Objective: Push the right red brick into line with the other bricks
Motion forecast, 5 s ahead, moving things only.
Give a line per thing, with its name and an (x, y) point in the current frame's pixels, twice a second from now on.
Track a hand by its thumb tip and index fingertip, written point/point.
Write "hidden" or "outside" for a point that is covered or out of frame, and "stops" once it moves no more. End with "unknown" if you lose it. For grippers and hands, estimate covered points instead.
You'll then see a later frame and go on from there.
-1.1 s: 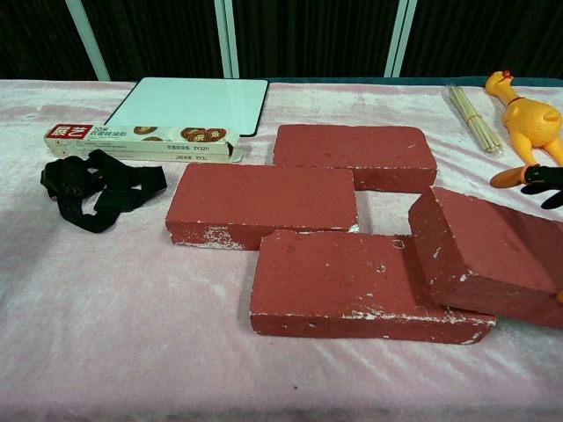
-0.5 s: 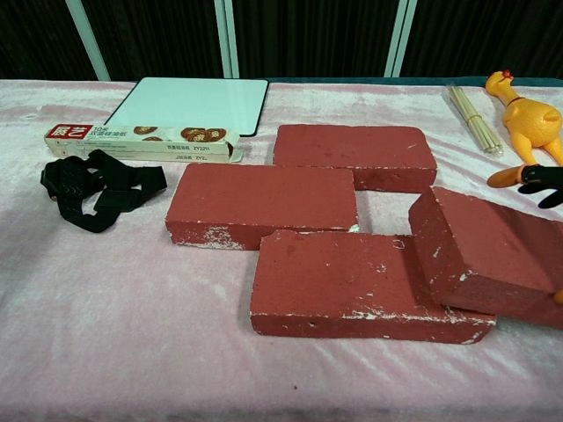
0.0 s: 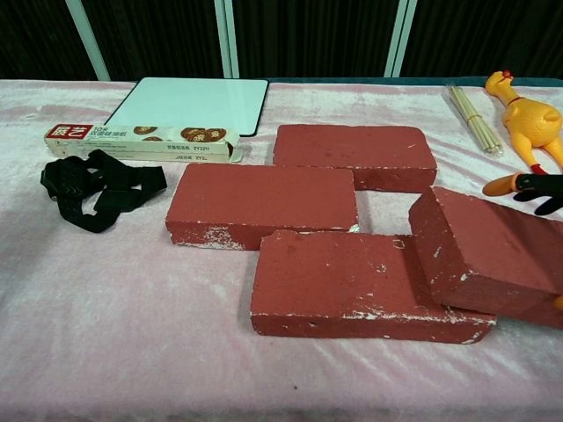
red brick: (518, 264) (519, 264) (520, 249) (523, 226) (548, 189) (549, 193) (520, 195) (497, 197) (476, 198) (463, 200) (450, 202)
scuffed red brick with chipped edges: (369, 287) (369, 287) (368, 286) (367, 286) (367, 286) (367, 286) (364, 286) (362, 286) (362, 286) (363, 284) (358, 283)
robot hand with orange fingertips: (555, 304)/(484, 192) (546, 303)/(479, 190) (542, 286)/(481, 177) (544, 261)/(486, 158) (561, 222)/(509, 136) (552, 223)/(501, 147) (512, 223)/(468, 148) (485, 225)/(445, 149) (458, 227)/(423, 152) (441, 229)/(409, 155) (424, 229)/(396, 156)

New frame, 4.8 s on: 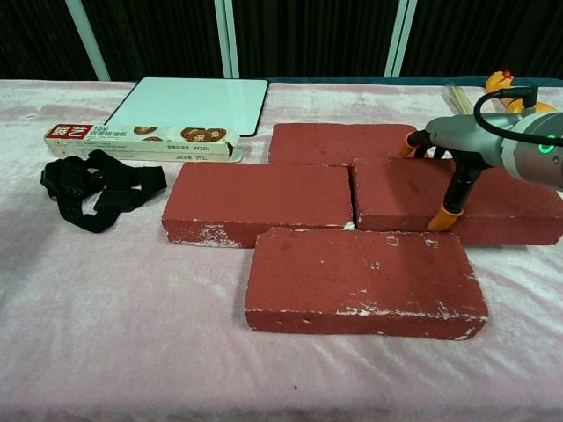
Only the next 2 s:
red brick: (456, 201) (442, 202) (438, 210) stops
scuffed red brick with chipped edges: (364, 283) (349, 282) stops
robot hand with orange fingertips: (430, 229)/(401, 156) (414, 229)/(387, 156) (414, 230)/(384, 153) (409, 222)/(380, 142) (474, 133)/(446, 33)

